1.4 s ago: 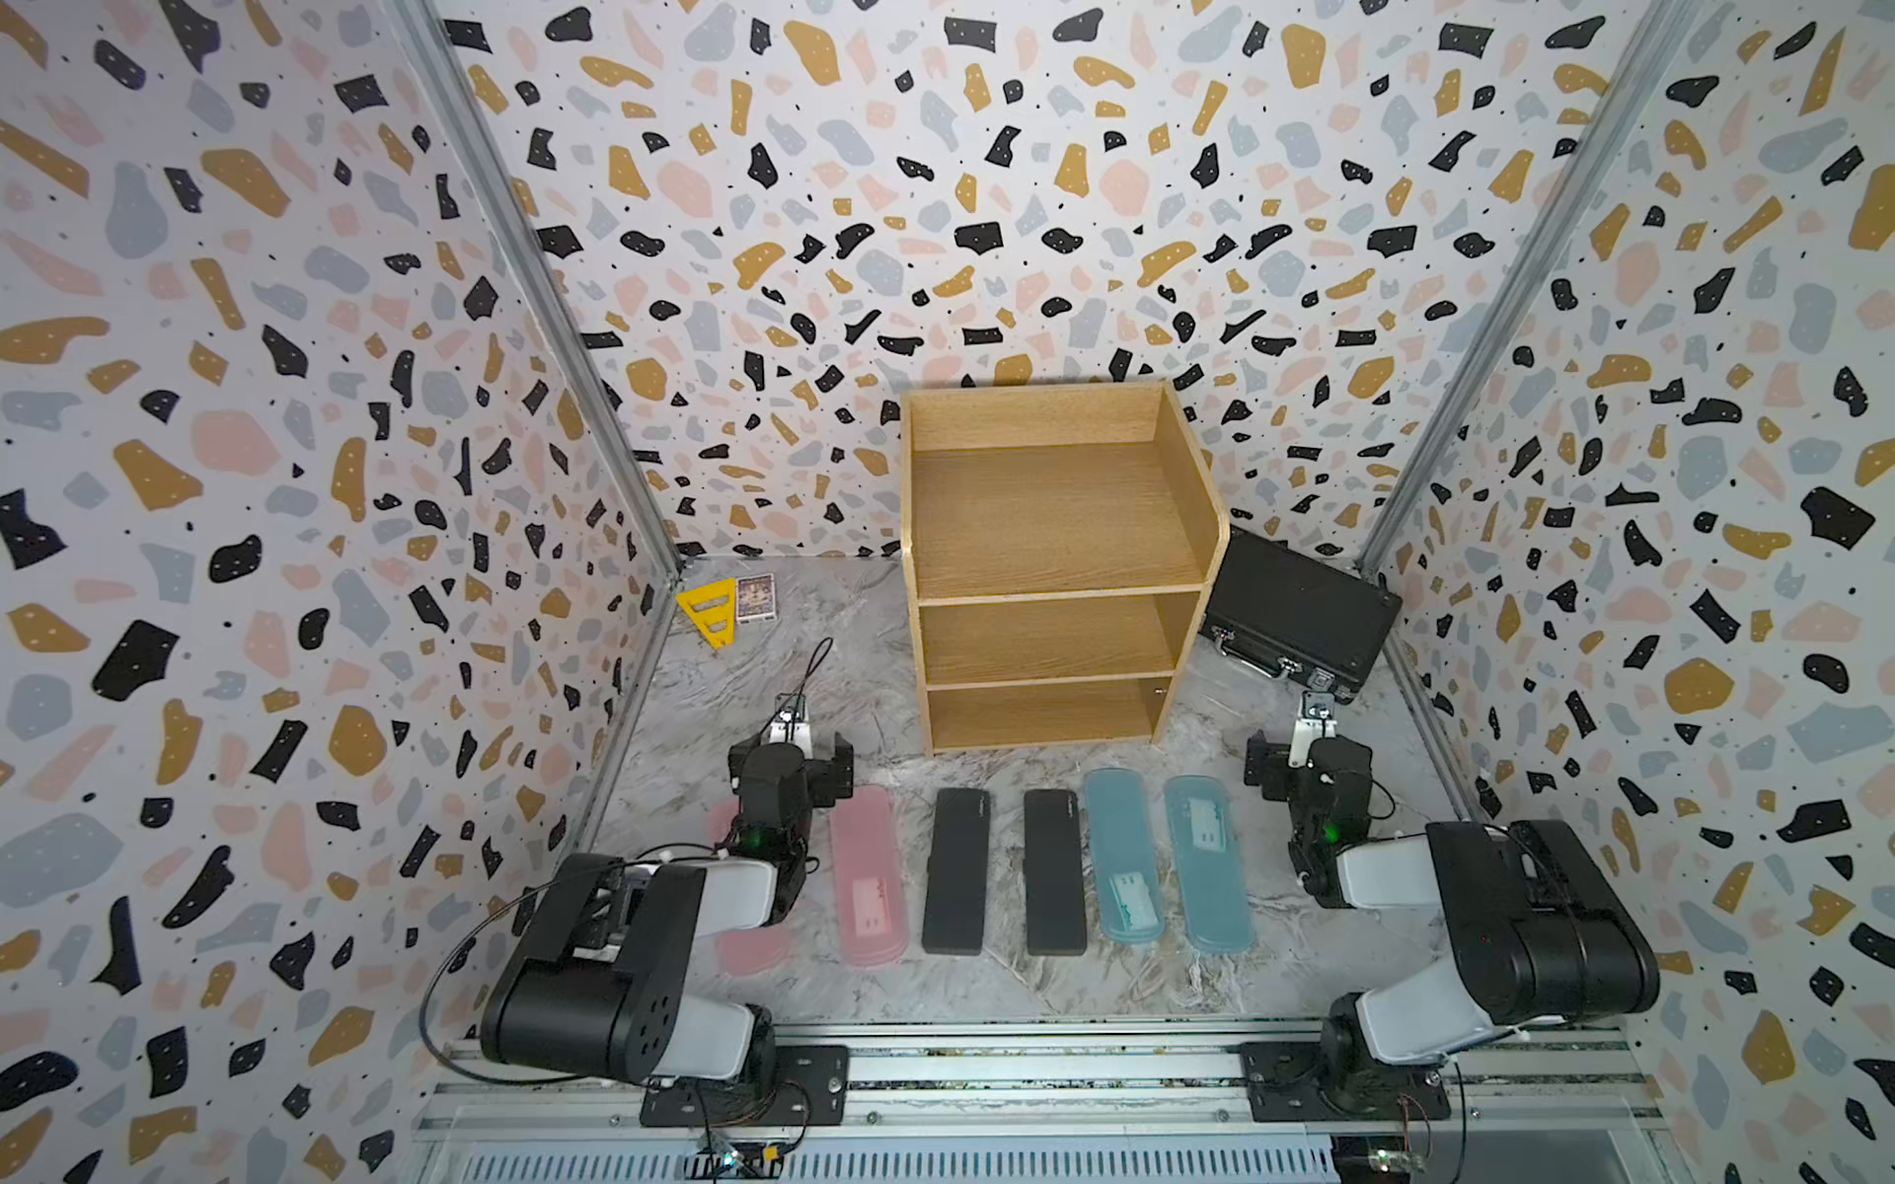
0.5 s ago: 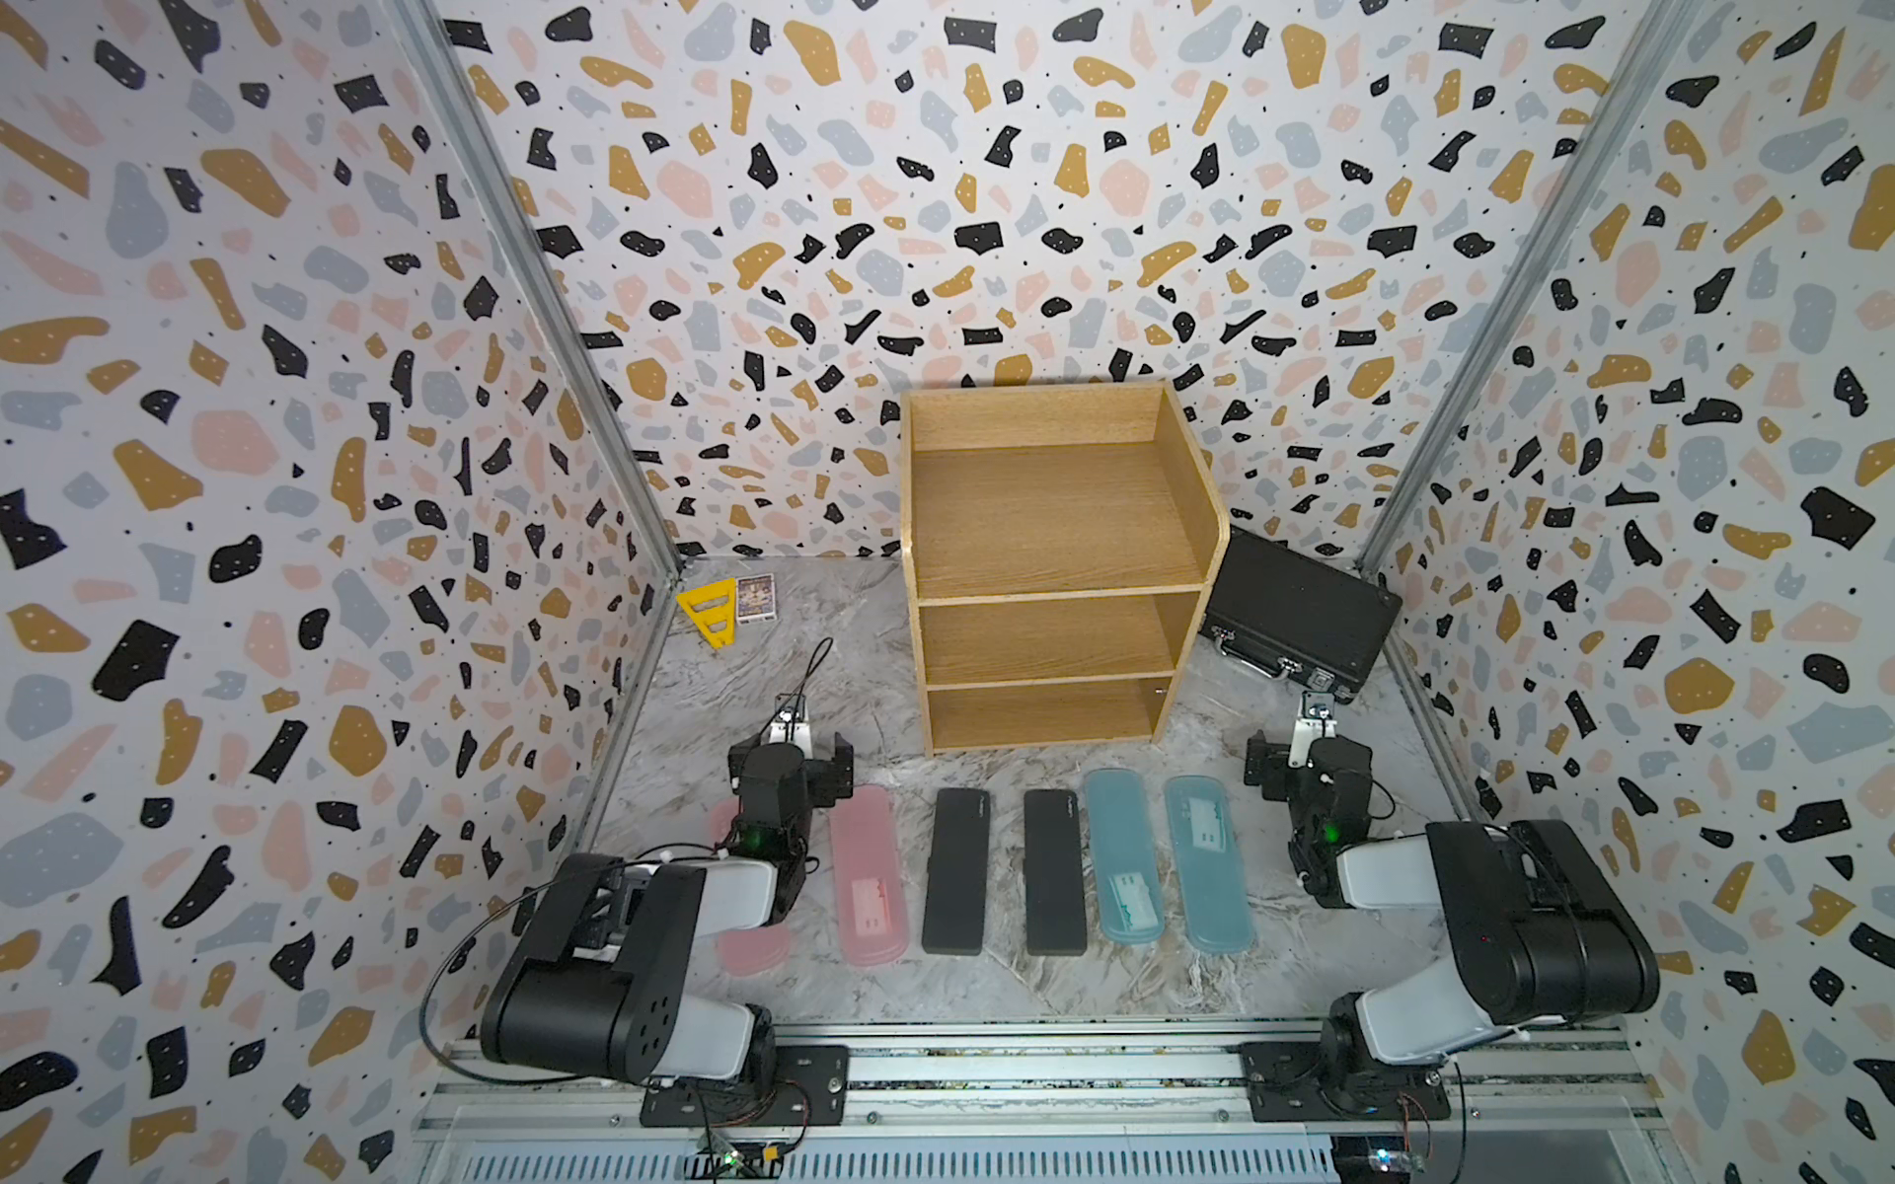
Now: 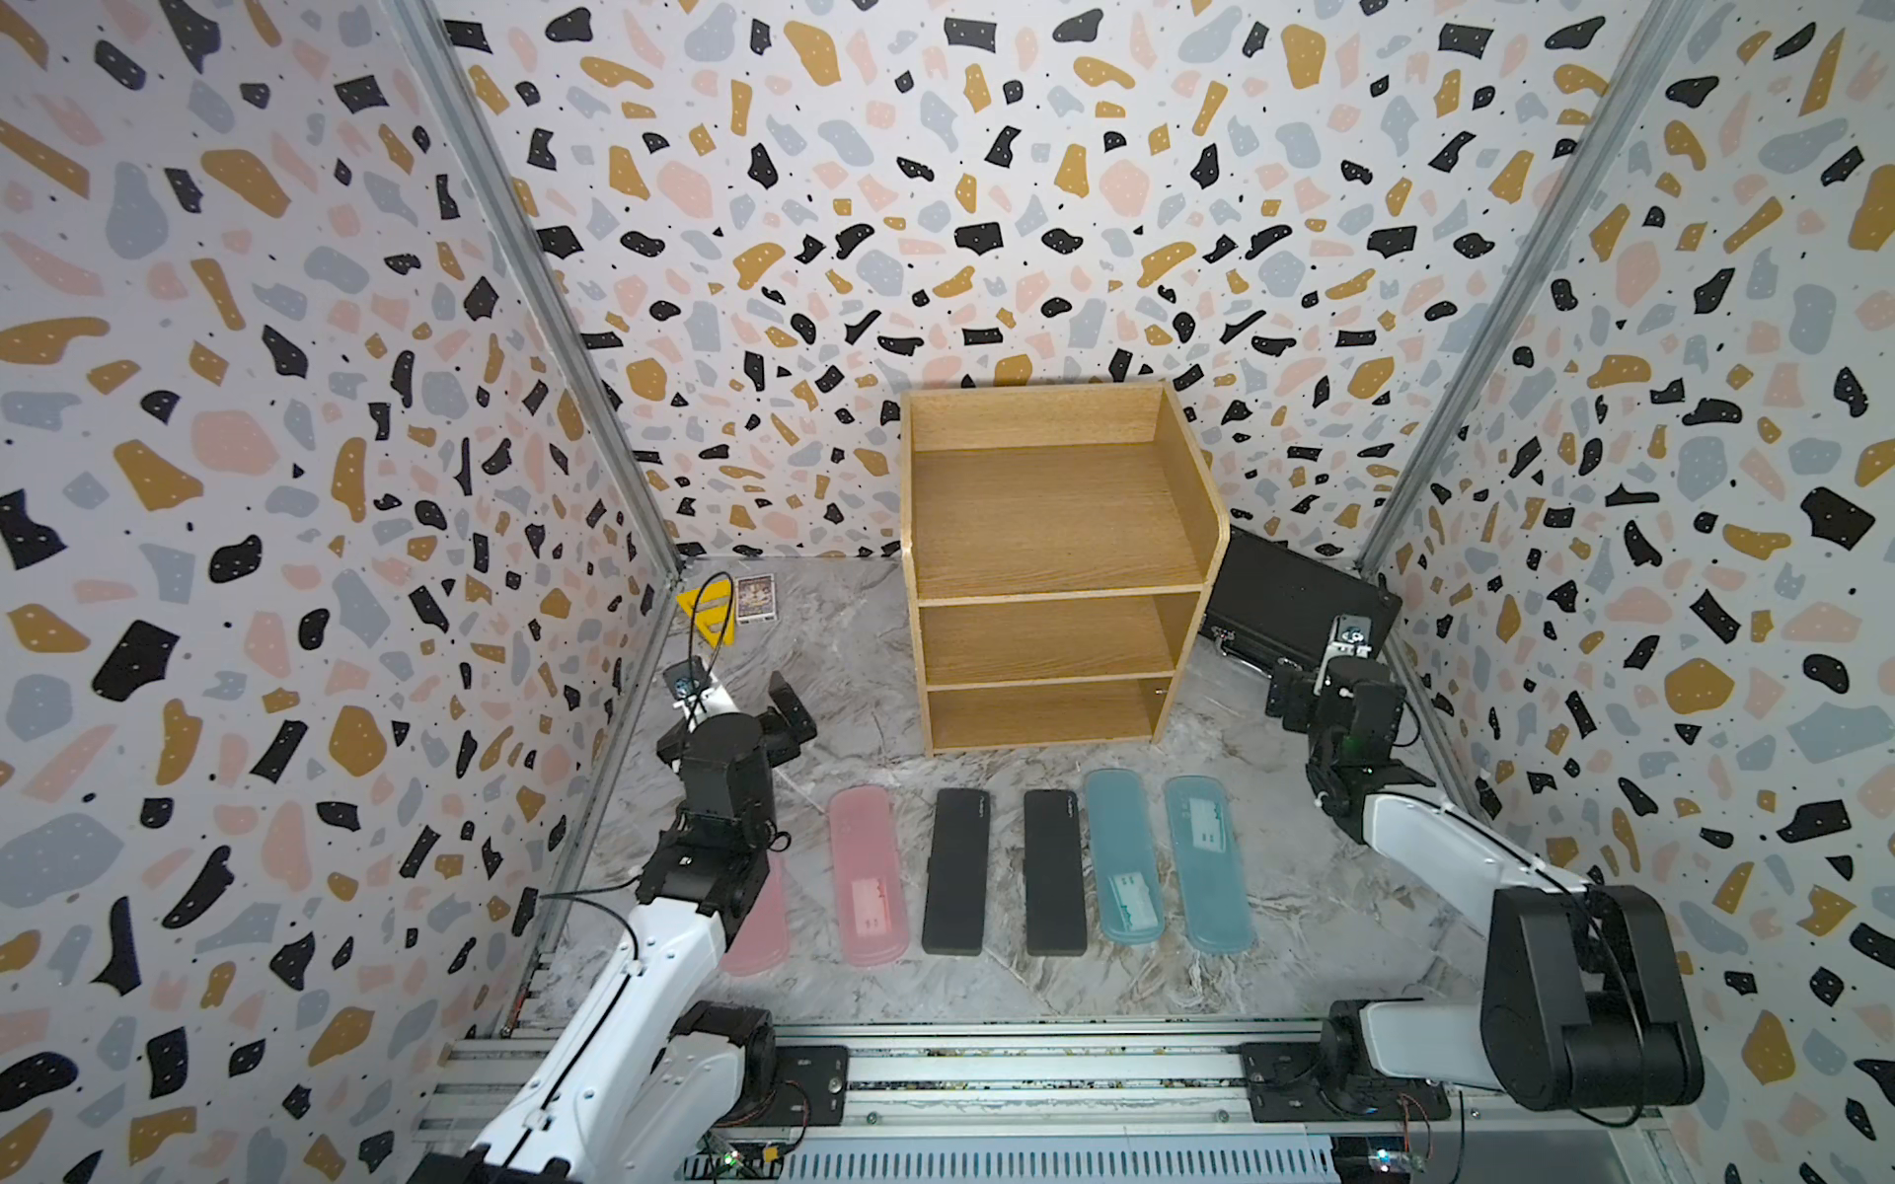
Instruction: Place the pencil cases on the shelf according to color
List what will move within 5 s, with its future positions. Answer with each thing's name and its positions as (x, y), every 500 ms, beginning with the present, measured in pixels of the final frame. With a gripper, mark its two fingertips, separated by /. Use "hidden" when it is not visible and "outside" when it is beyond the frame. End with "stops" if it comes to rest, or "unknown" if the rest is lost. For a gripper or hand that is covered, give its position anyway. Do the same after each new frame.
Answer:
light blue pencil case: (1208, 861) (1208, 861) (1208, 861) (1208, 861) (1208, 861) (1208, 861) (1208, 861) (1210, 859) (1223, 844) (1197, 835) (1151, 820)
robot's left gripper: (701, 712)/(781, 677) (768, 781)/(838, 742) (825, 826)/(899, 800) (837, 830)/(912, 808) (848, 822)/(923, 802) (853, 826)/(928, 807) (852, 820)/(927, 802) (849, 818)/(924, 800) stops
robot's right gripper: (1294, 663)/(1373, 681) (1264, 730)/(1339, 756) (1211, 832)/(1287, 852) (1187, 921)/(1267, 930) (1177, 923)/(1257, 928) (1173, 926)/(1248, 930) (1173, 925)/(1240, 928) (1178, 922)/(1238, 924) (1199, 914)/(1260, 917) (1190, 918)/(1253, 911) (1146, 923)/(1208, 902)

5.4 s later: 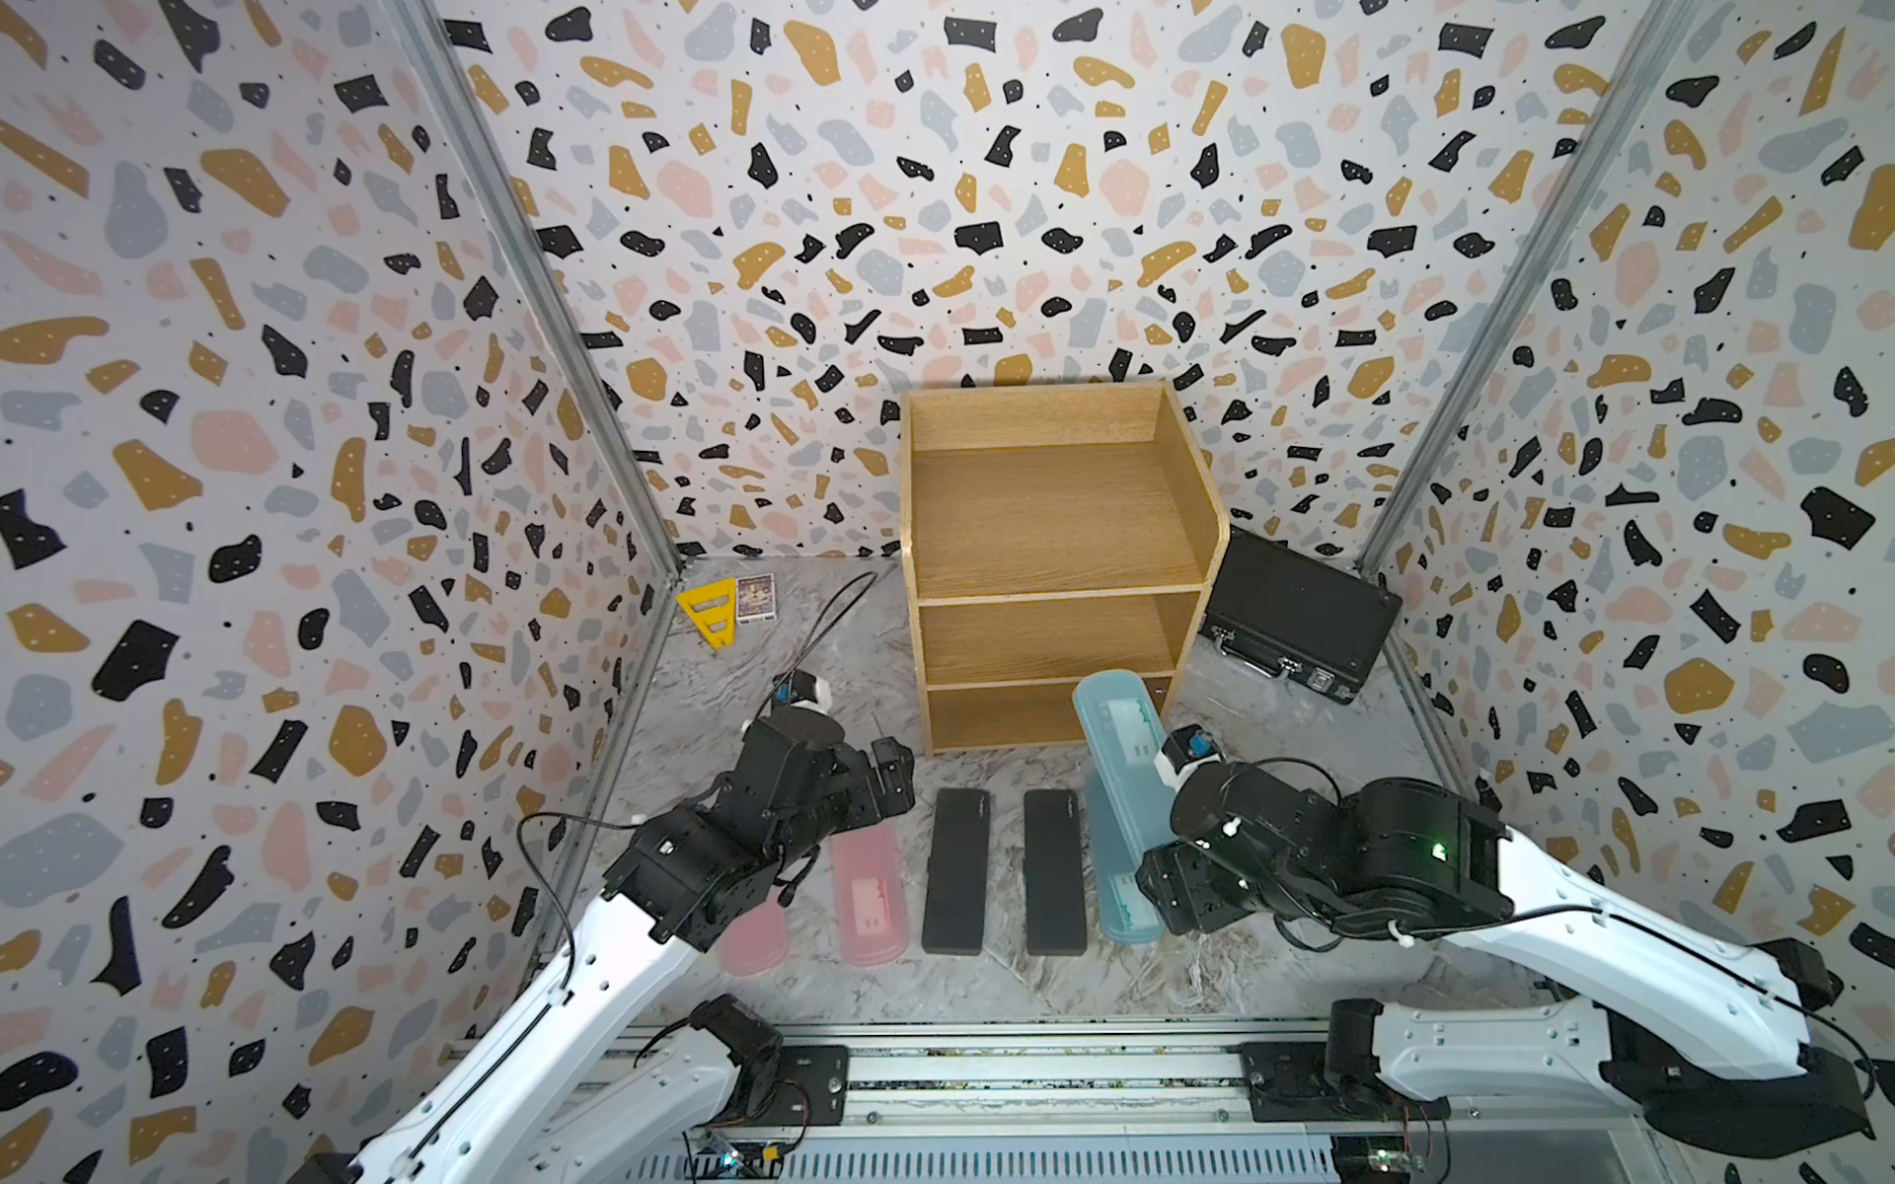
light blue pencil case: (1137, 773) (1131, 671) (1119, 571) (1110, 504) (1115, 500) (1108, 518) stops
robot's left gripper: (831, 776)/(912, 756) (834, 745)/(917, 729) (835, 738)/(921, 727) (843, 742)/(927, 732) (844, 742)/(928, 733) (843, 742)/(928, 732) (843, 755)/(926, 743) (849, 811)/(929, 800) (855, 853)/(931, 841) stops
robot's right gripper: (1140, 878)/(1204, 856) (1136, 812)/(1202, 784) (1109, 651)/(1177, 639) (1099, 582)/(1163, 581) (1098, 560)/(1161, 559) (1088, 556)/(1160, 555) (1144, 568)/(1225, 564) (1154, 766)/(1221, 758) (1154, 879)/(1224, 875) (1113, 904)/(1188, 896) (1092, 913)/(1167, 904)

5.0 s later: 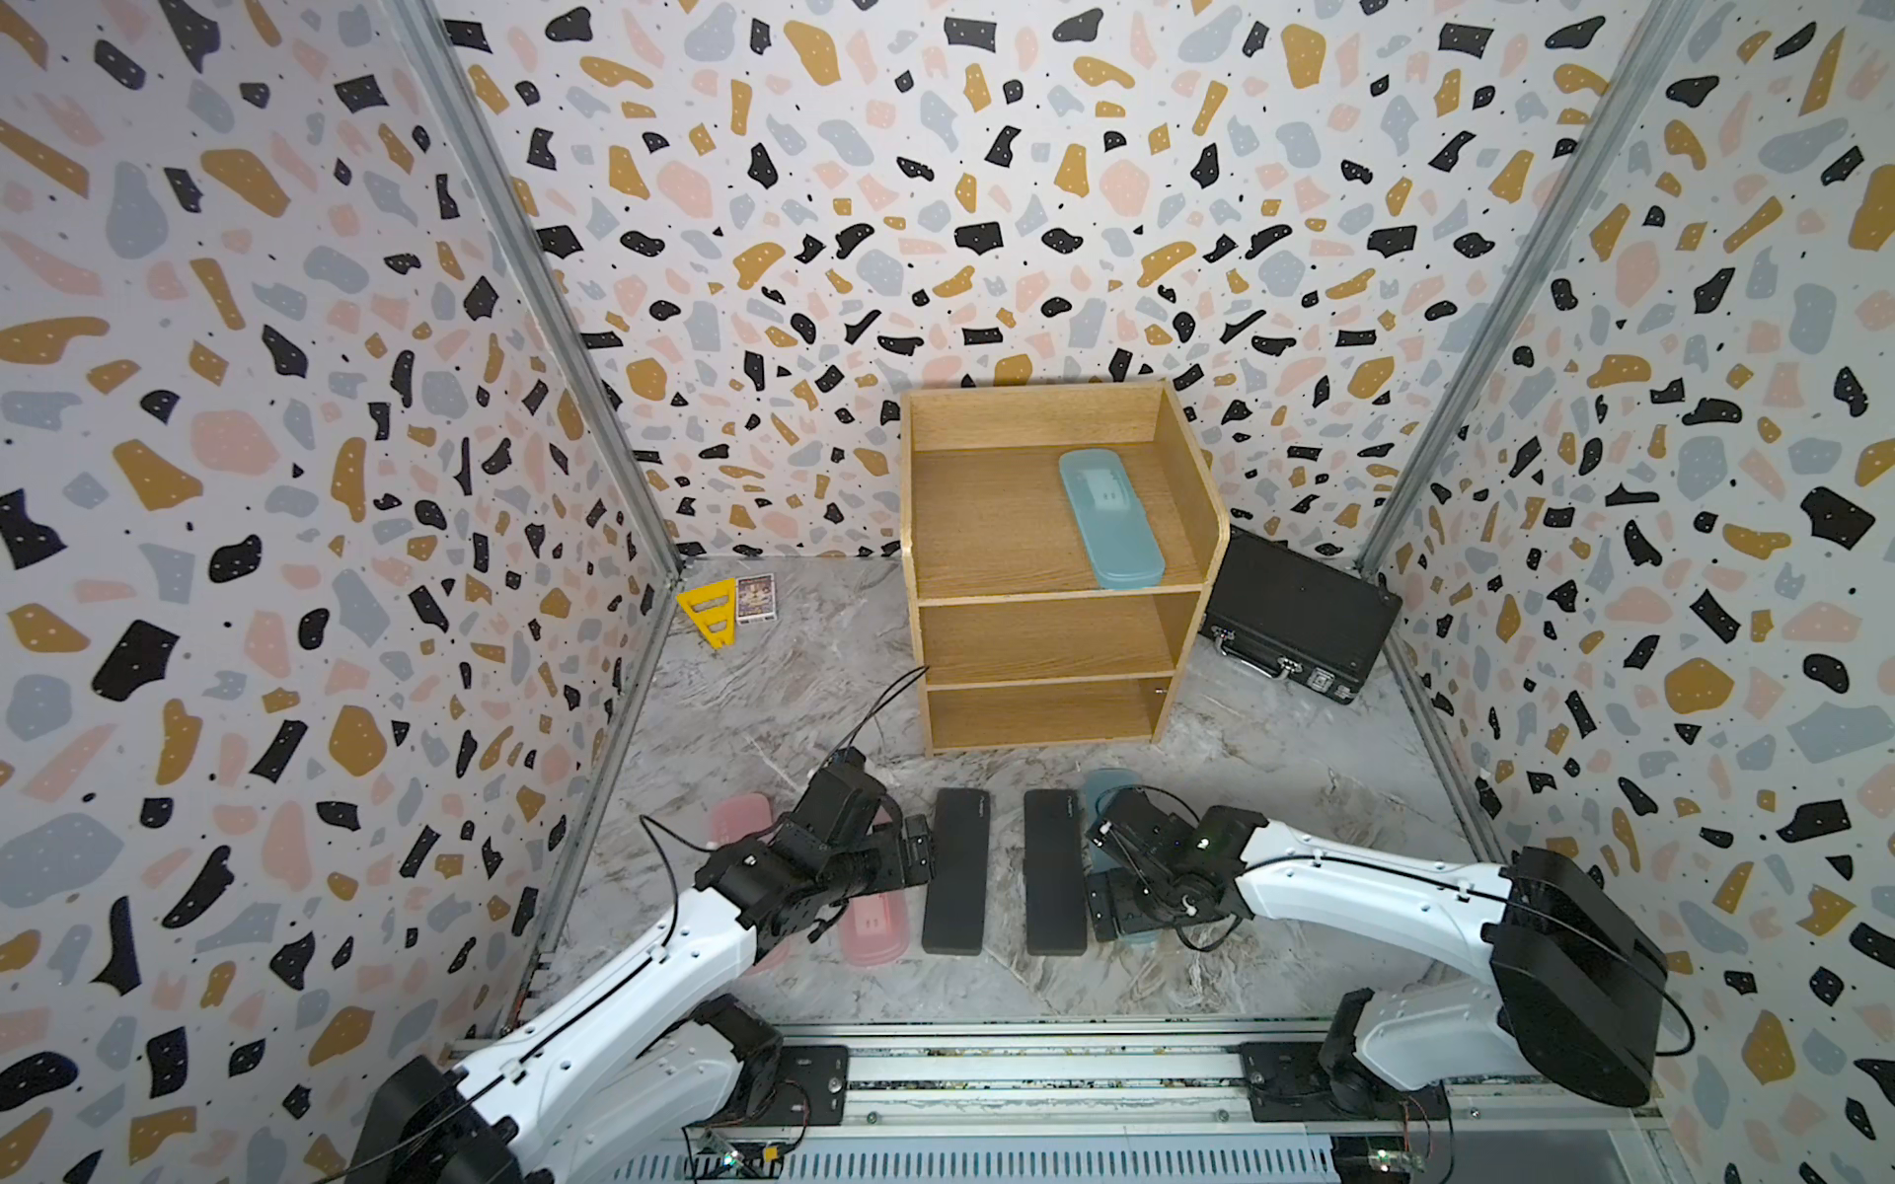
light blue pencil case: (1122, 855) (1128, 852) (1134, 852) (1134, 852) (1134, 852) (1137, 852) (1167, 835) (1161, 802) (1111, 725) (1053, 642) (1005, 553)
robot's left gripper: (862, 858)/(936, 844) (874, 865)/(947, 852) (878, 870)/(951, 857) (877, 873)/(951, 861) (881, 869)/(954, 858) (880, 868)/(954, 858) (874, 852)/(949, 839) (861, 806)/(939, 790) stops
robot's right gripper: (1092, 913)/(1167, 904) (1115, 918)/(1191, 908) (1123, 921)/(1198, 911) (1121, 922)/(1195, 913) (1116, 923)/(1184, 914) (1128, 922)/(1183, 915) (1159, 919)/(1217, 909) (1163, 891)/(1221, 874) (1126, 829)/(1184, 807) (1061, 742)/(1122, 717) (1003, 630)/(1064, 618)

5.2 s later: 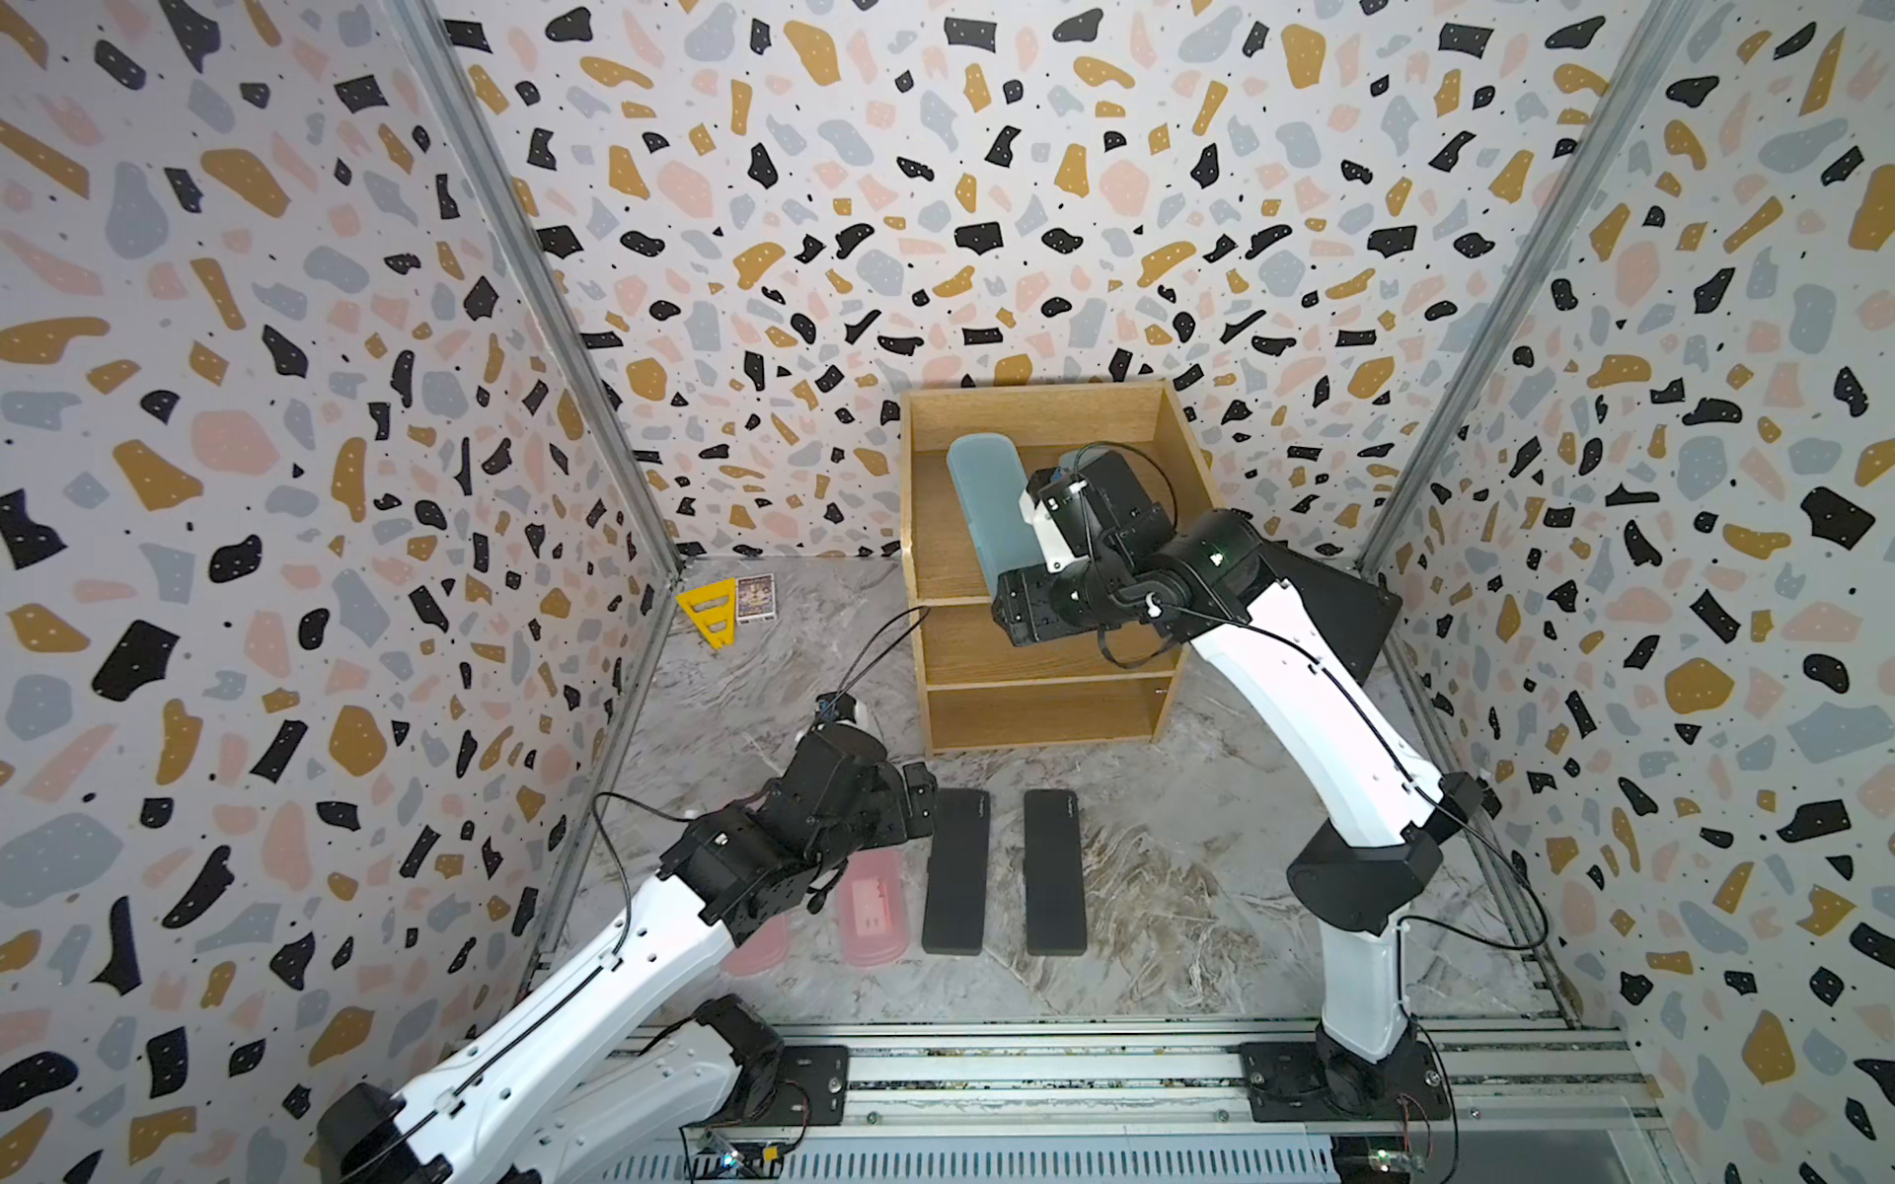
robot's left gripper: (855, 797)/(936, 784) (860, 802)/(940, 790) (862, 802)/(942, 789) (864, 808)/(943, 796) (890, 835)/(965, 824) (894, 888)/(968, 876) (893, 885)/(965, 867) (865, 888)/(939, 867) (863, 887)/(939, 870) (897, 886)/(973, 877) (910, 888)/(985, 880)
robot's right gripper: (995, 603)/(1056, 594) (1006, 573)/(1065, 569) (994, 563)/(1066, 558) (1002, 559)/(1079, 554) (1116, 642)/(1188, 629) (1089, 851)/(1165, 830) (1034, 904)/(1107, 887) (1021, 928)/(1094, 910) (1044, 937)/(1118, 922) (1093, 928)/(1168, 917) (1096, 934)/(1169, 915)

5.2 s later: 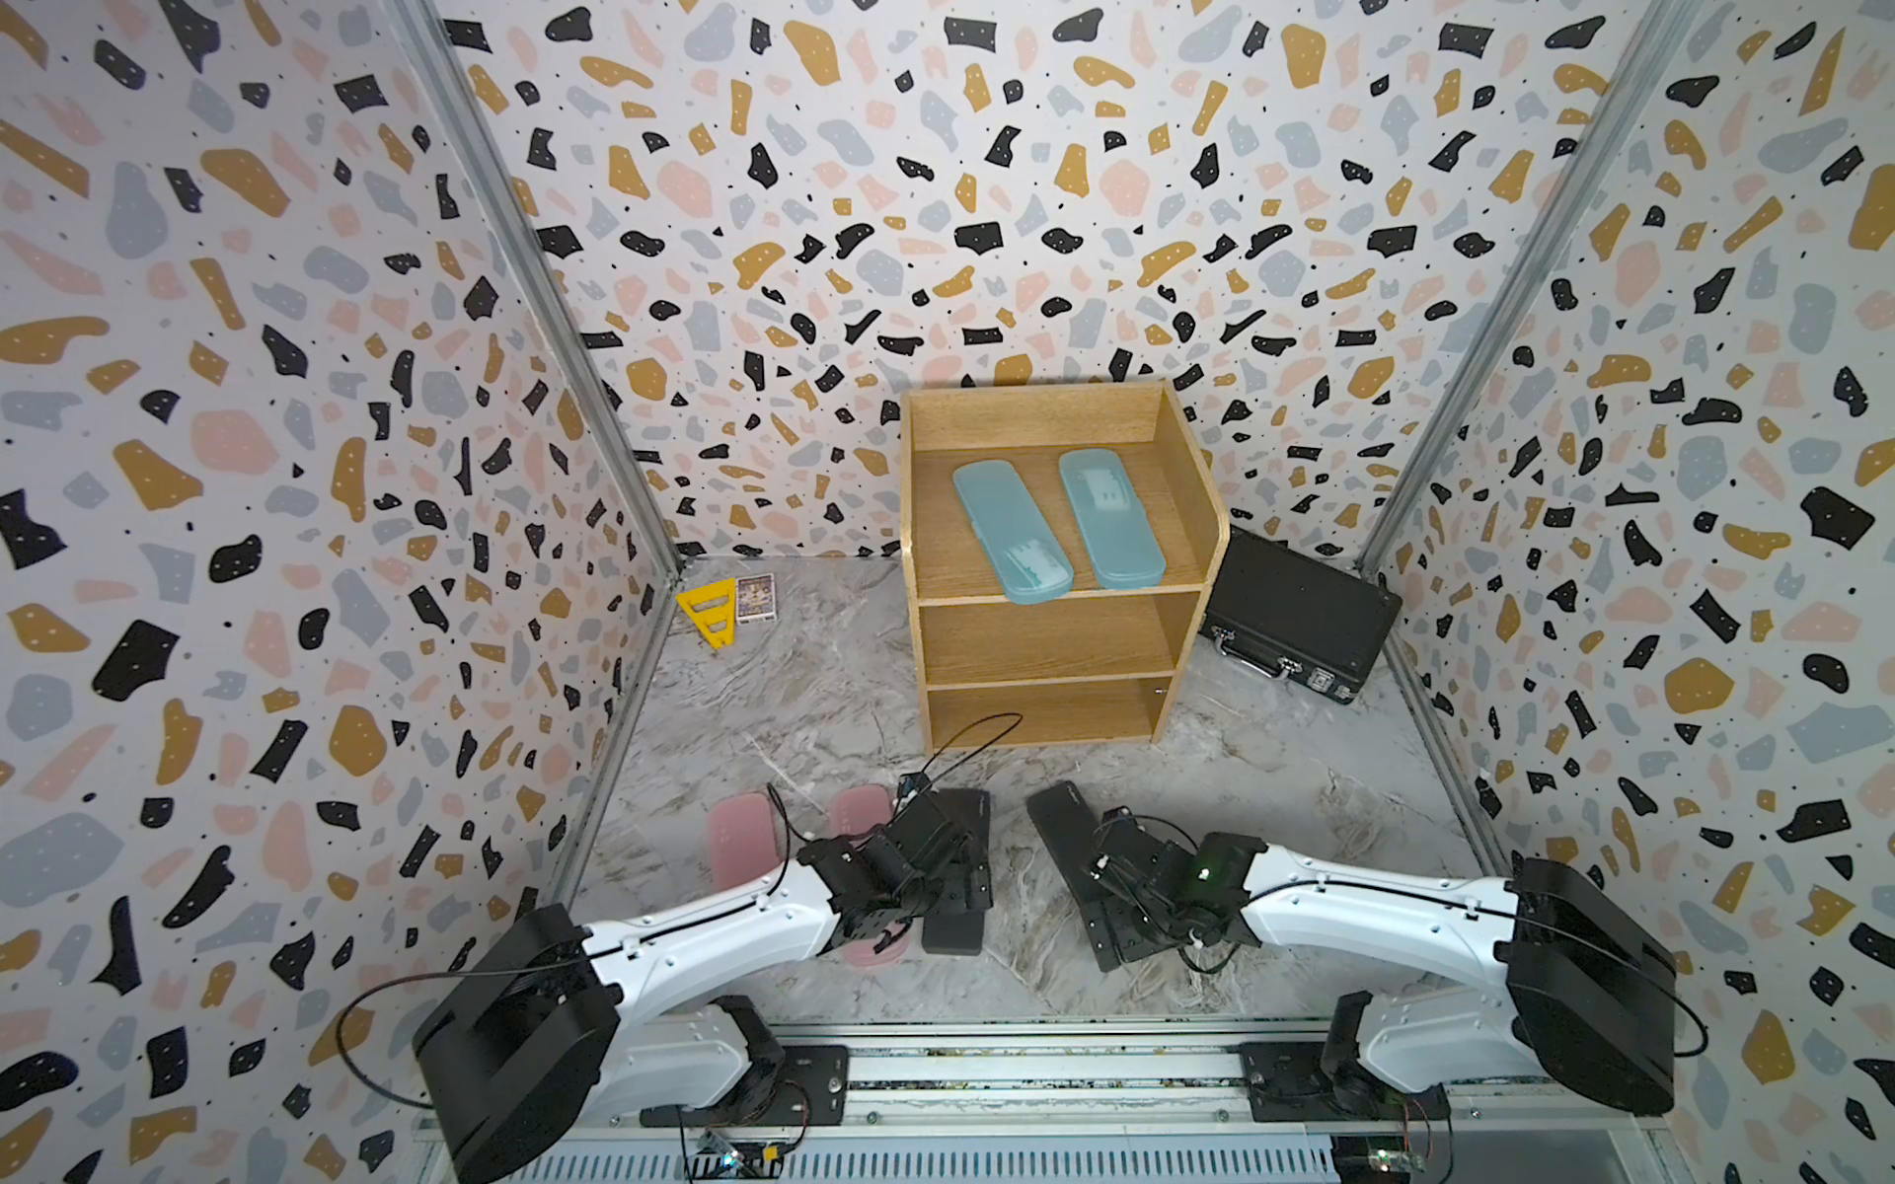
black pencil case: (1087, 861) (1087, 861) (1087, 861) (1087, 861) (1094, 864) (1109, 866) (1135, 854) (1146, 836) (1152, 814) (1137, 771) (1114, 705)
robot's left gripper: (913, 883)/(989, 875) (892, 869)/(969, 861) (876, 871)/(955, 862) (875, 873)/(954, 864) (874, 874)/(953, 865) (873, 875)/(952, 866) (873, 868)/(951, 858) stops
robot's right gripper: (1091, 935)/(1163, 914) (1094, 942)/(1167, 918) (1074, 935)/(1146, 911) (1081, 938)/(1153, 915) (1088, 936)/(1145, 918) (1115, 941)/(1167, 924) (1142, 933)/(1196, 917) (1152, 915)/(1206, 901) (1157, 900)/(1211, 886) (1147, 863)/(1203, 850) (1117, 773)/(1176, 766)

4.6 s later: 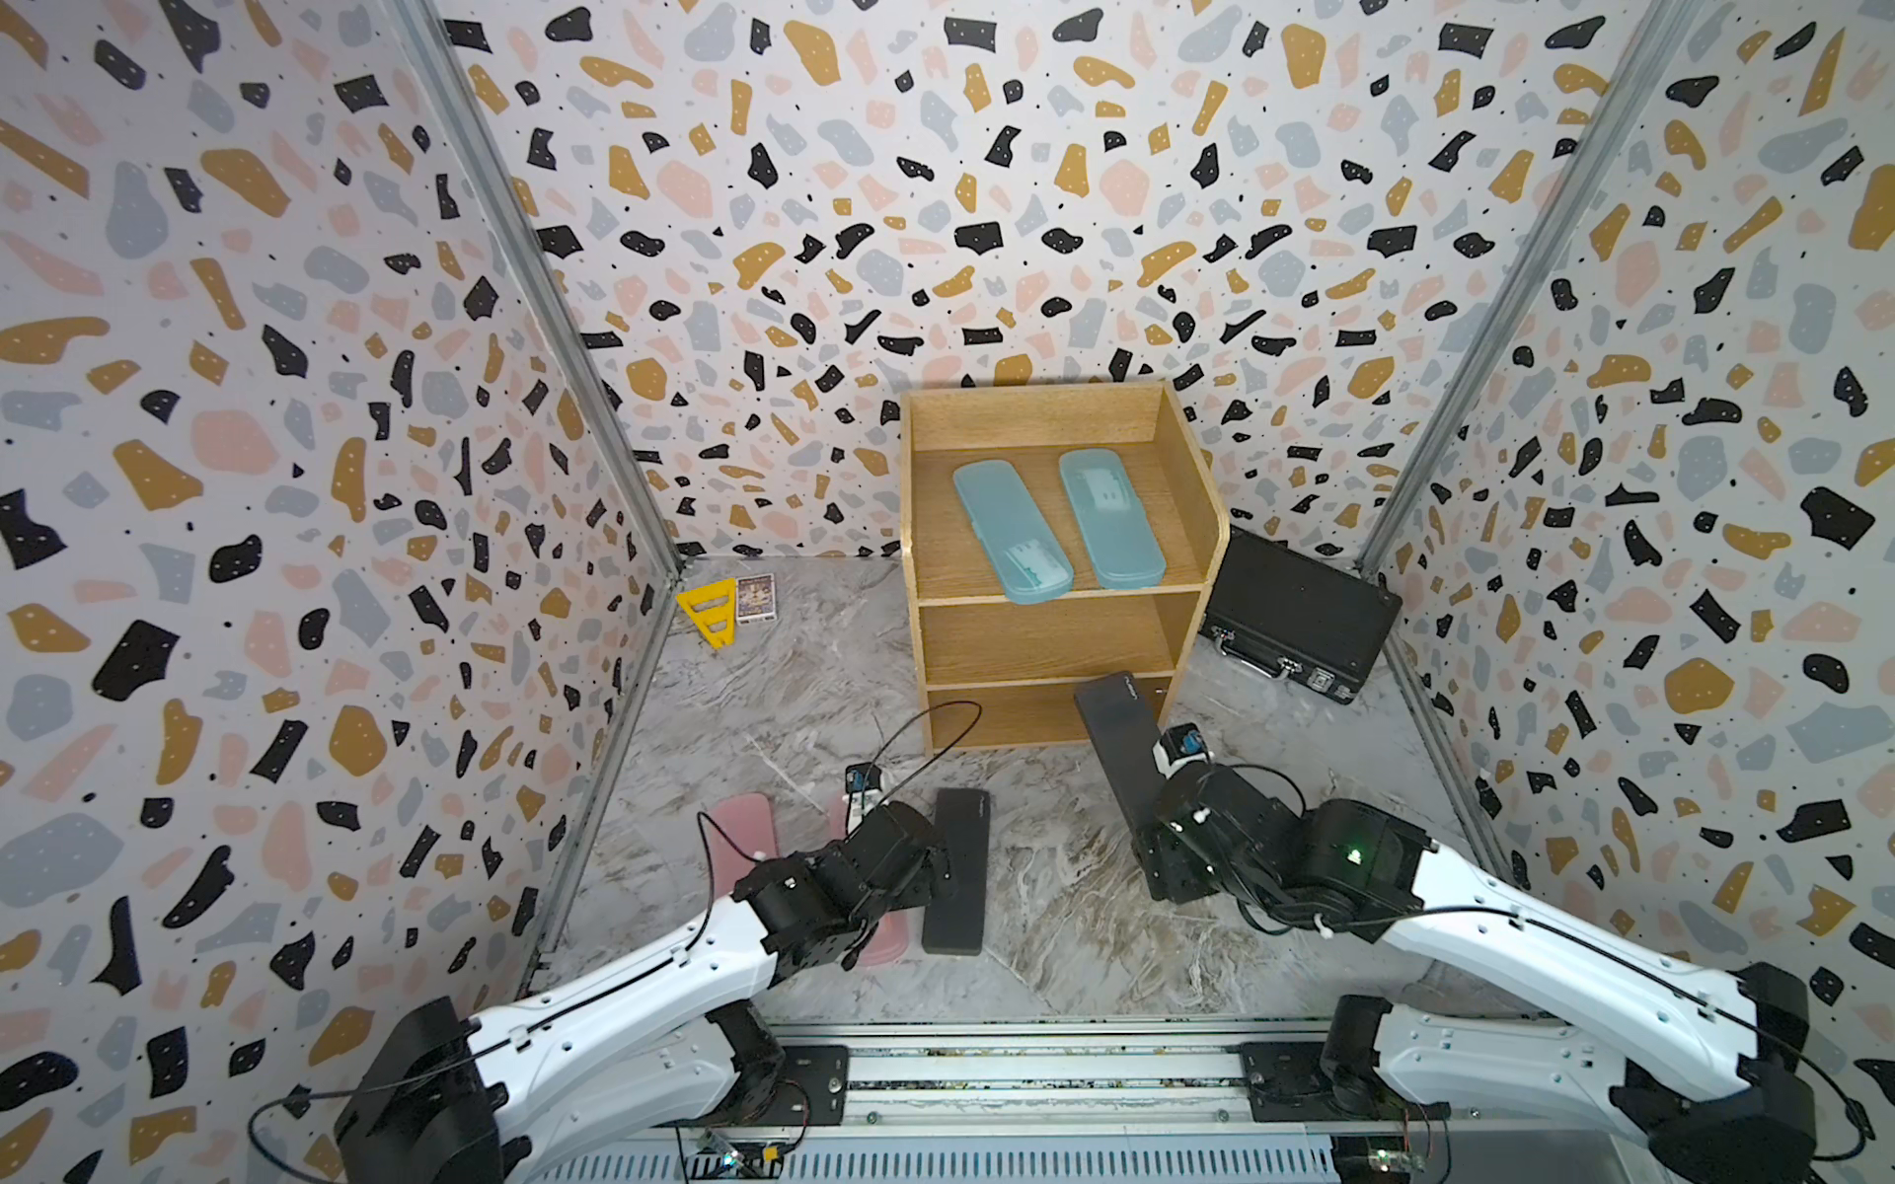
black pencil case: (1131, 758) (1108, 685) (1097, 653) (1091, 637) (1089, 640) (1087, 649) (1087, 651) (1085, 649) (1084, 637) stops
robot's left gripper: (869, 862)/(947, 849) (869, 860)/(947, 847) (874, 862)/(953, 850) (880, 861)/(957, 850) (883, 861)/(961, 852) (882, 859)/(959, 850) (877, 859)/(956, 850) (876, 859)/(955, 850) (870, 861)/(949, 852) (878, 877)/(957, 872) (913, 887)/(989, 885)
robot's right gripper: (1135, 843)/(1192, 830) (1108, 756)/(1165, 750) (1092, 733)/(1148, 731) (1082, 713)/(1137, 713) (1072, 697)/(1141, 697) (1090, 703)/(1164, 700) (1131, 757)/(1174, 754) (1098, 747)/(1123, 748) (1084, 718)/(1108, 720) (1075, 702)/(1126, 705) (1143, 784)/(1202, 784)

